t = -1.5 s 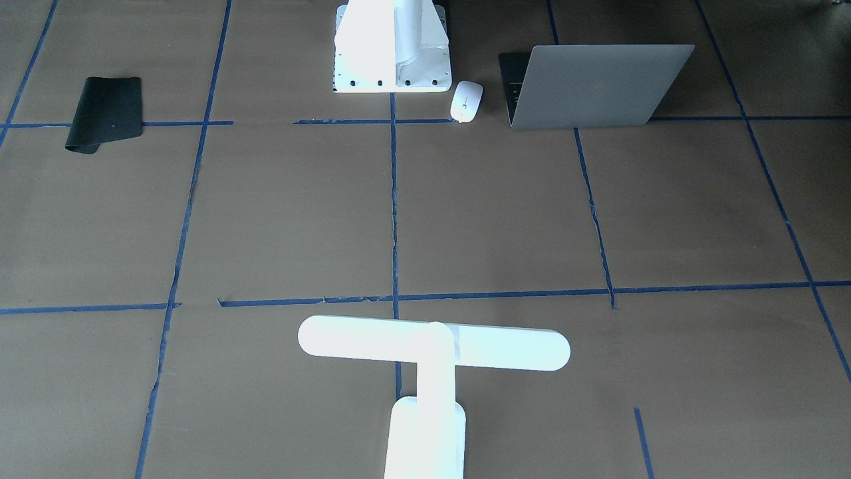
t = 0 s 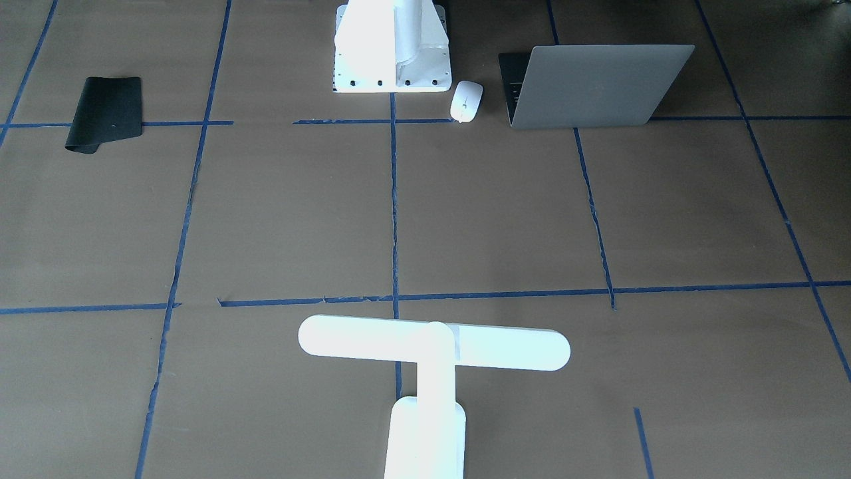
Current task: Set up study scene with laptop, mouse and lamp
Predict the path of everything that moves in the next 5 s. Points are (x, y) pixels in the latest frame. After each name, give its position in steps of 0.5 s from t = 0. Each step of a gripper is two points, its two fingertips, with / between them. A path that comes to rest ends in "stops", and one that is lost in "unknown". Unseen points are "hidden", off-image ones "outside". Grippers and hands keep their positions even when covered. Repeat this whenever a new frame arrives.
robot's left gripper: outside outside/(829, 116) (762, 58)/(740, 80) (704, 41)/(689, 71) (660, 39)/(650, 73) (638, 37)/(630, 72) (634, 36)/(629, 72) (625, 34)/(620, 70) (618, 33)/(614, 68) (616, 48)/(615, 65) (625, 62)/(625, 64)

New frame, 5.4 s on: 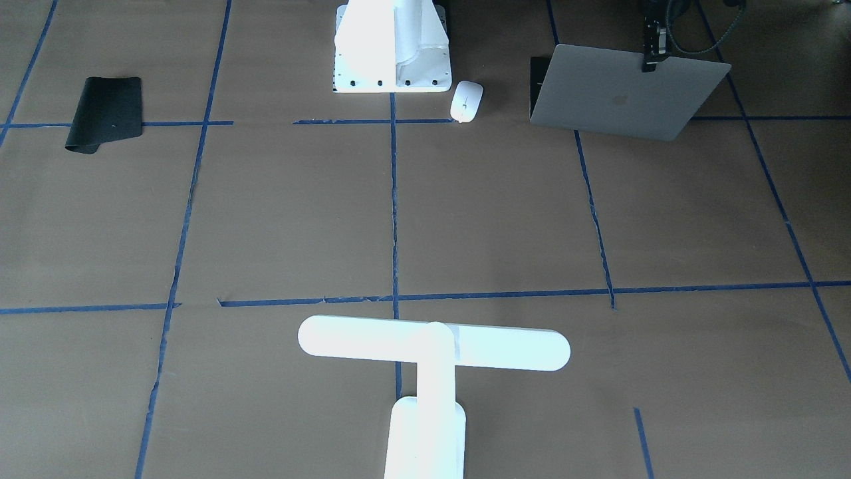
silver laptop: (624, 90) (597, 139) (570, 188) (536, 228) (488, 251) (458, 250) (428, 248) (417, 247) stops
robot's left gripper: (647, 69)/(648, 71) (657, 107)/(657, 109) (612, 174)/(612, 176) (544, 220)/(544, 222) (482, 238)/(482, 241) (444, 229)/(445, 232) (435, 231)/(436, 234) (428, 238)/(428, 241) (425, 233)/(426, 245) (438, 185)/(435, 232) (492, 154)/(472, 196)

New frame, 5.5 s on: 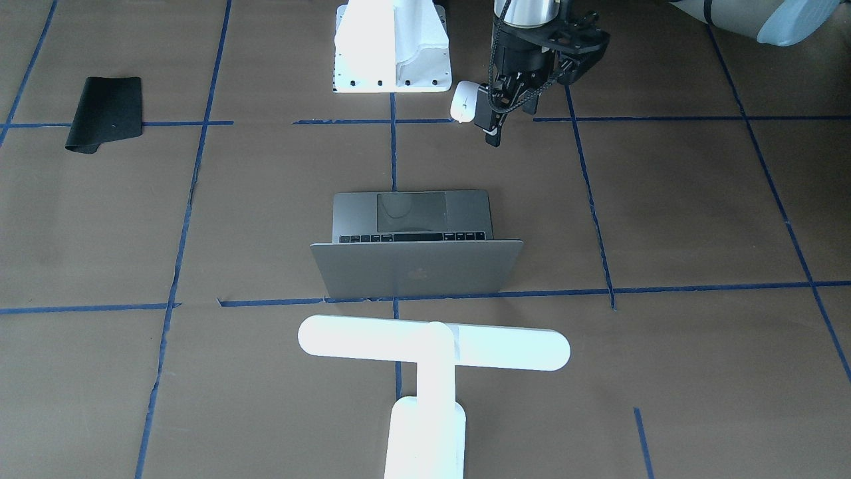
robot's left gripper: (527, 116)/(493, 145) (526, 112)/(488, 137) (539, 99)/(495, 119) (541, 95)/(494, 109) (534, 90)/(487, 103) (531, 89)/(483, 101) (526, 88)/(478, 99) stops
robot's right gripper: outside outside (11, 160)/outside (30, 141)/outside (62, 126)/(18, 127) (88, 123)/(47, 123) (84, 117)/(45, 119) (93, 110)/(53, 113) (98, 108)/(58, 111) (95, 110)/(68, 112) (85, 111)/(85, 111)

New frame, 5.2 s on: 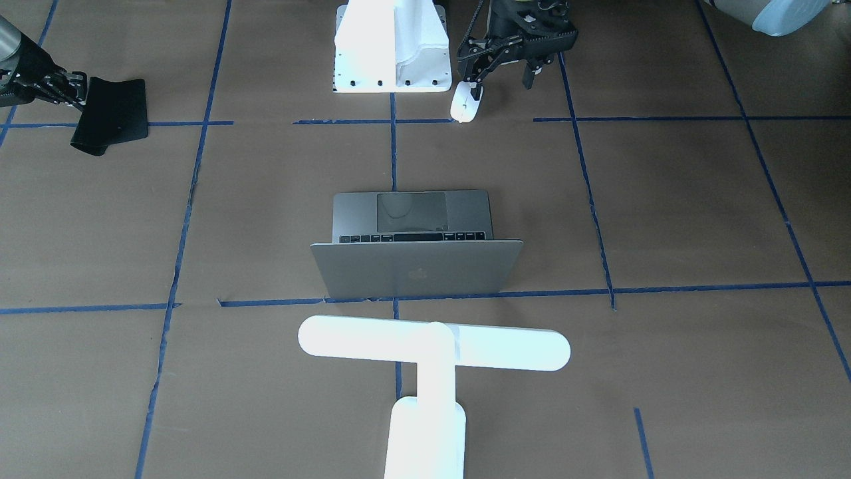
black mouse pad: (112, 114) (171, 141) (229, 167) (278, 200) (289, 228) (288, 243) stops
robot's left gripper: (523, 88)/(476, 98) (523, 88)/(476, 98) (524, 89)/(477, 100) (523, 90)/(476, 100) (523, 90)/(475, 100) (523, 90)/(475, 100) (532, 98)/(484, 104) (525, 95)/(479, 93) (503, 79)/(460, 75) (485, 96)/(445, 90) (483, 100)/(444, 95)
robot's right gripper: (88, 110)/(88, 110) (126, 131)/(125, 131) (202, 158)/(202, 159) (260, 197)/(260, 197) (269, 228)/(269, 228) (268, 234)/(258, 236) (262, 231)/(223, 238) (238, 227)/(190, 229) (193, 208)/(133, 212) (149, 209)/(84, 215) (144, 210)/(78, 215)

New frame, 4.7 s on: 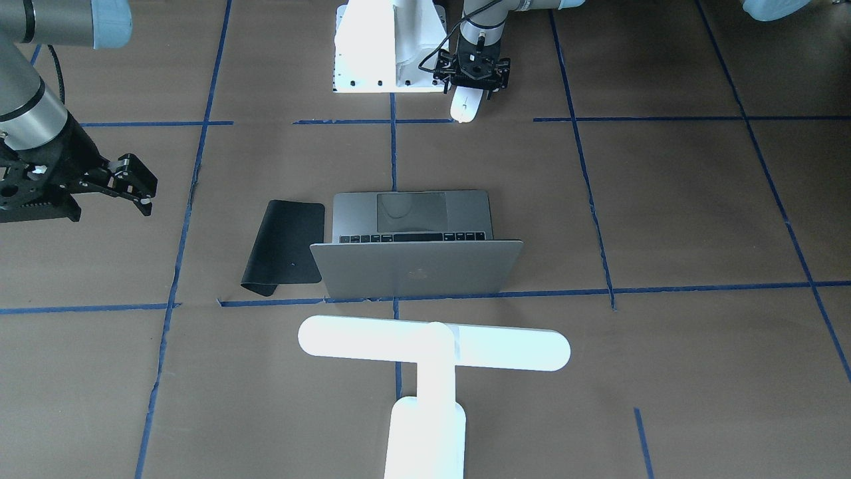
white computer mouse: (465, 101) (465, 101) (465, 101) (466, 102) (466, 104) (470, 115) (447, 140) (399, 168) (344, 195) (290, 222) (290, 231)
robot's left gripper: (483, 98)/(444, 93) (483, 102)/(444, 96) (485, 105)/(446, 100) (485, 106)/(446, 102) (476, 107)/(451, 104) (483, 127)/(455, 124) (450, 154)/(420, 150) (374, 173)/(342, 173) (322, 208)/(289, 209) (302, 225)/(268, 226) (304, 234)/(272, 235)
robot's right gripper: (145, 210)/(80, 216) (143, 210)/(78, 215) (143, 210)/(77, 215) (143, 210)/(77, 215) (142, 210)/(76, 215) (139, 207)/(73, 213) (111, 209)/(42, 217) (33, 213)/outside outside stops

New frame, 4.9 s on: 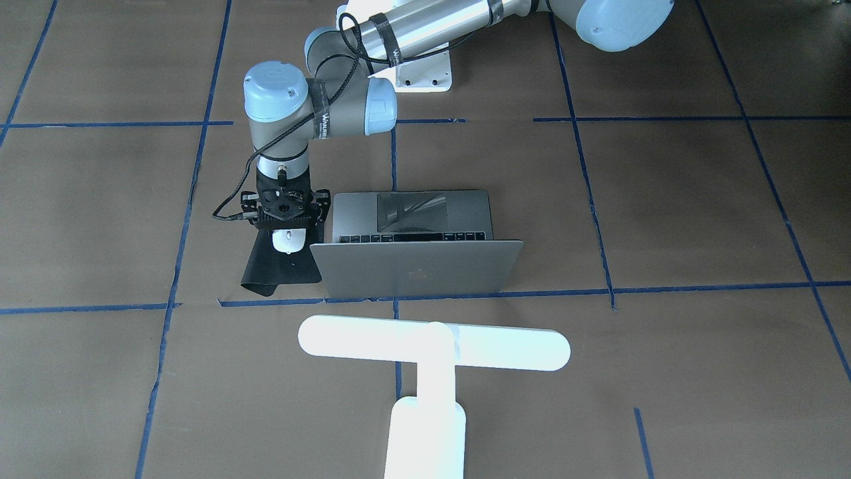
robot's left gripper: (304, 233)/(271, 234) (304, 234)/(272, 236) (310, 231)/(261, 233) (328, 214)/(278, 215) (410, 170)/(361, 167) (525, 155)/(476, 147) (659, 173)/(607, 163) (795, 186)/(738, 177) outside outside outside

